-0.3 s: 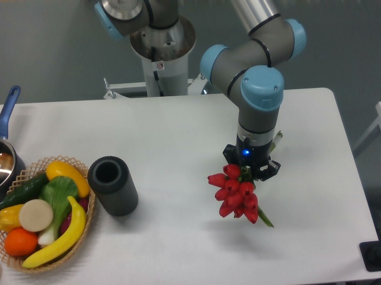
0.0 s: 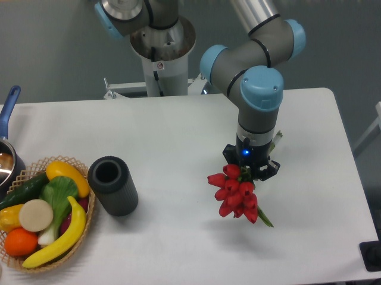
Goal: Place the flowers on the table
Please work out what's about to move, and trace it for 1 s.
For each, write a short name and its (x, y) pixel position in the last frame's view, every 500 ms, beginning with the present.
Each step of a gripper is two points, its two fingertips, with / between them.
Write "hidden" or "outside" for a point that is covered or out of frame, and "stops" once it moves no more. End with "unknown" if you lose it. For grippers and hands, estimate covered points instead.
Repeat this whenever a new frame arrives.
bunch of red tulips: (241, 187) (235, 191) (228, 199)
robot gripper: (245, 172)/(254, 176) (238, 176)/(248, 180) (229, 176)/(246, 184)

